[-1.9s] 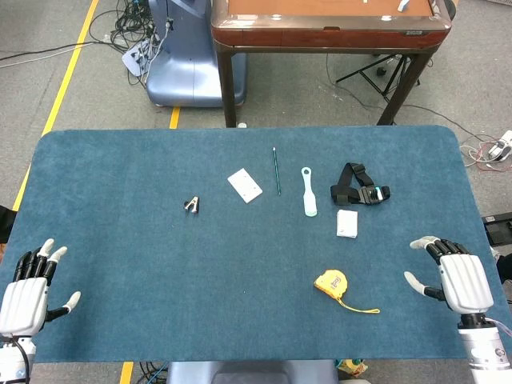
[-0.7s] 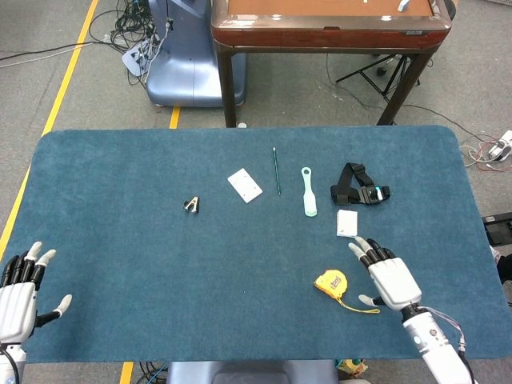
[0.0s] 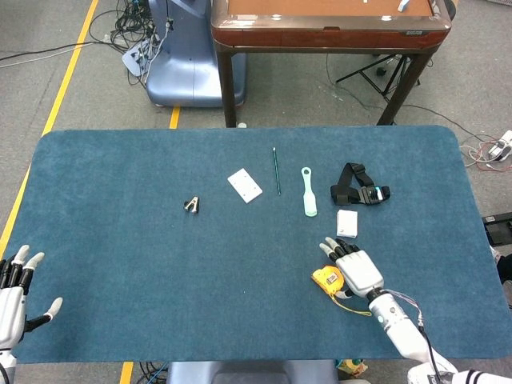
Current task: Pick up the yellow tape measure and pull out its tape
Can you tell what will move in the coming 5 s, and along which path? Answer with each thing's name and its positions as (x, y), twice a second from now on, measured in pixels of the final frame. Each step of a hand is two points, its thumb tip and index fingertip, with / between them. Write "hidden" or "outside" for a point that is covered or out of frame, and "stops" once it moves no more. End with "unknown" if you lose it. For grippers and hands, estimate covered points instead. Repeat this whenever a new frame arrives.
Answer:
yellow tape measure: (329, 280) (317, 256) (314, 253) (316, 249) (318, 247) (317, 248) (318, 250) (318, 256) (315, 258) (298, 250) (270, 242)
left hand: (61, 299)/(43, 254) (57, 299)/(38, 254) (56, 301)/(38, 256) (56, 301)/(37, 256) (56, 302)/(37, 257) (54, 303)/(35, 258) (53, 303)/(33, 259) (53, 304)/(32, 260) (57, 299)/(37, 255) (87, 275)/(72, 230) (136, 252)/(122, 206)
right hand: (336, 294)/(320, 245) (327, 266)/(314, 219) (322, 274)/(308, 227) (324, 263)/(314, 216) (322, 262)/(310, 215) (322, 270)/(306, 230) (322, 272)/(306, 233) (320, 273)/(308, 238) (317, 272)/(307, 240) (300, 264)/(292, 232) (272, 256)/(265, 224)

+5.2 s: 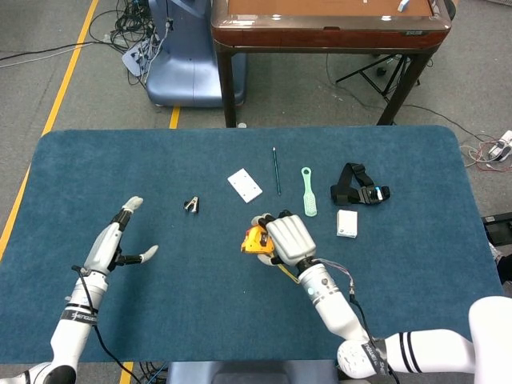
yellow tape measure: (258, 240) (239, 237) (232, 232) (225, 230) (221, 230) (217, 231) (217, 232) (217, 233) (218, 234) stops
left hand: (157, 246)/(142, 200) (180, 244)/(165, 200) (189, 241)/(171, 197) (193, 240)/(175, 197) (199, 241)/(182, 199) (204, 241)/(188, 200) (204, 241)/(187, 200) (199, 238)/(181, 198) (191, 234)/(171, 196) (184, 231)/(172, 204) (179, 228)/(178, 217)
right hand: (258, 255)/(253, 223) (239, 252)/(236, 219) (231, 247)/(231, 214) (224, 244)/(225, 212) (219, 245)/(219, 213) (214, 245)/(215, 213) (215, 245)/(215, 213) (216, 246)/(216, 215) stops

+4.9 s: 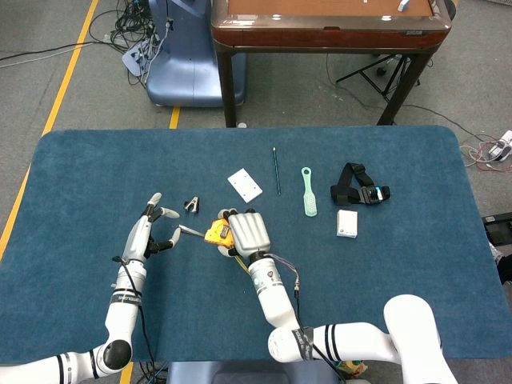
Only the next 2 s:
yellow tape measure: (222, 234) (223, 233) (226, 233) (238, 235) (259, 240)
left hand: (179, 228)/(178, 215) (176, 228)/(176, 225) (174, 228)/(174, 226) (165, 226)/(165, 223) (150, 225)/(150, 222)
right hand: (219, 246)/(219, 215) (221, 246)/(221, 214) (224, 246)/(224, 214) (236, 249)/(235, 218) (257, 254)/(256, 223)

